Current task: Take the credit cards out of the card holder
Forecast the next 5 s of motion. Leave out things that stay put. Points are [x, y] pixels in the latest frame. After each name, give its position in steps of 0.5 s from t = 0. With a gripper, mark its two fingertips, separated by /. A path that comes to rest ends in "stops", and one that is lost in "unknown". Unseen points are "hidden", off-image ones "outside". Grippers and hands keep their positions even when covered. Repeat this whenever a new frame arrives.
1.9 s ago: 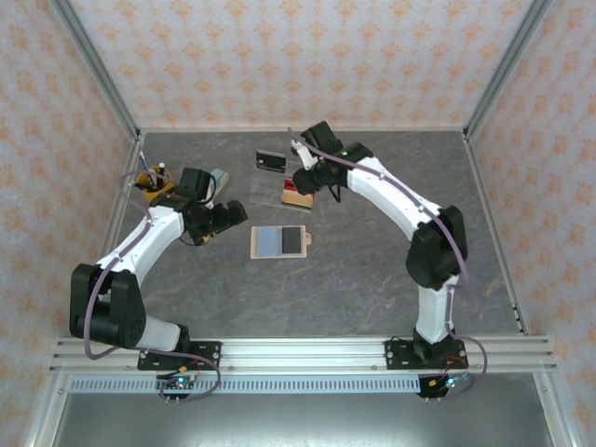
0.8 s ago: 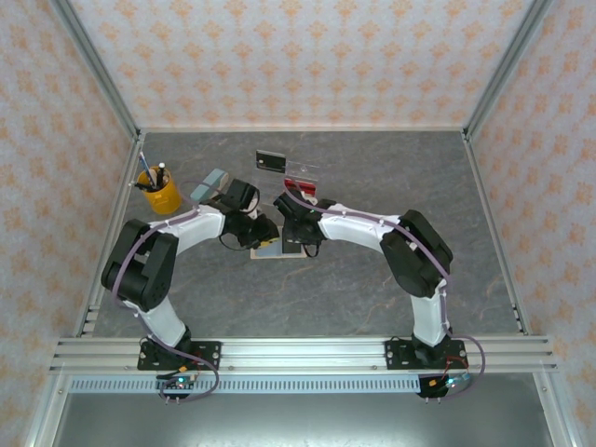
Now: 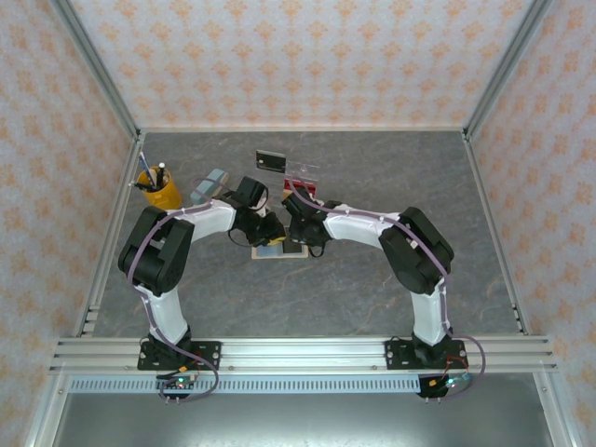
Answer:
black credit card: [292, 240] [292, 240] [292, 240] [291, 240] [287, 239] [282, 239] [280, 239] [279, 239] [278, 239] [272, 238] [258, 227]
robot's left gripper: [281, 240]/[284, 238] [279, 240]/[283, 238] [281, 240]/[284, 239] [282, 239]/[283, 239] [278, 238]/[278, 238] [271, 239]/[271, 238] [270, 239]/[270, 239] [269, 239]/[270, 239] [270, 239]/[274, 237] [269, 238]/[269, 238] [250, 228]/[250, 228]
robot's right gripper: [300, 237]/[304, 237] [299, 236]/[302, 237] [299, 236]/[302, 236] [300, 236]/[301, 236] [300, 236]/[300, 236] [296, 237]/[298, 237] [290, 235]/[295, 236] [286, 238]/[289, 239] [282, 239]/[286, 240] [284, 238]/[288, 239] [284, 233]/[292, 235]

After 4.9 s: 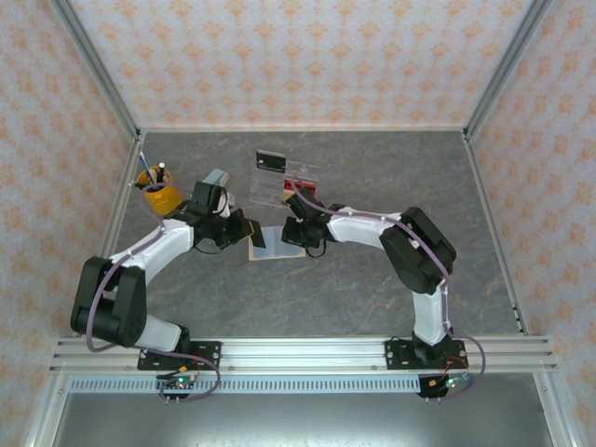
black credit card: [256, 234] [262, 209] [262, 190] [262, 185] [266, 166] [266, 165] stops
robot's left gripper: [251, 233]/[252, 232] [256, 208]/[256, 208] [259, 191]/[260, 191] [254, 201]/[258, 194] [206, 215]/[232, 196] [200, 222]/[228, 205] [205, 226]/[233, 209] [208, 228]/[236, 211] stops
robot's right gripper: [286, 238]/[292, 239] [273, 201]/[286, 210] [269, 197]/[274, 203] [271, 194]/[271, 194] [274, 169]/[274, 169] [274, 163]/[274, 163] [276, 159]/[276, 159] [275, 159]/[275, 159] [277, 160]/[277, 160] [276, 165]/[278, 159] [276, 161]/[281, 152]

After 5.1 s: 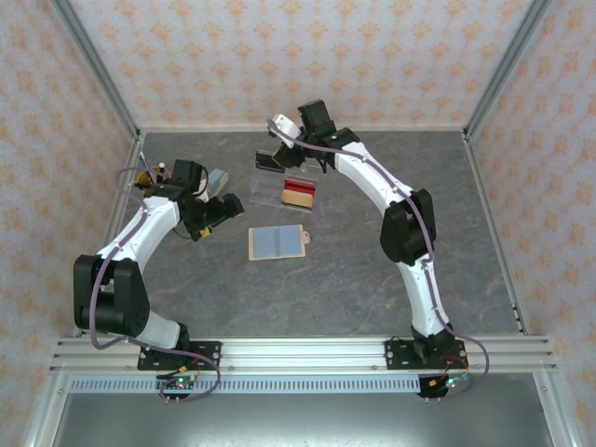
robot's left gripper: [212, 230]/[239, 214] [212, 230]/[239, 214] [232, 234]/[251, 223] [247, 240]/[259, 235] [251, 244]/[261, 239] [254, 245]/[260, 242] [265, 239]/[266, 238] [273, 236]/[274, 236] [253, 229]/[269, 221] [194, 208]/[226, 195] [158, 228]/[192, 216]
robot's right gripper: [276, 156]/[282, 145] [278, 139]/[289, 134] [284, 205]/[297, 205] [283, 237]/[294, 238] [291, 243]/[304, 243] [291, 245]/[300, 245] [288, 246]/[292, 247] [287, 246]/[289, 246] [285, 227]/[295, 227] [351, 186]/[387, 190] [418, 206]/[452, 219]

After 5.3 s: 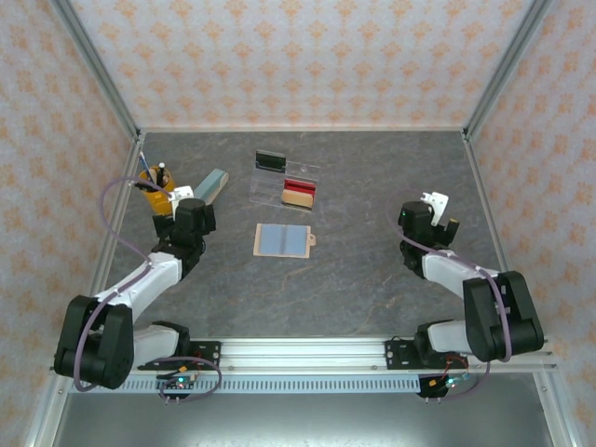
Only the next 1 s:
robot's left gripper: [165, 215]/[200, 209] [175, 208]/[209, 205] [180, 211]/[212, 208]
robot's right gripper: [417, 209]/[449, 220] [402, 205]/[434, 211] [405, 202]/[437, 210]

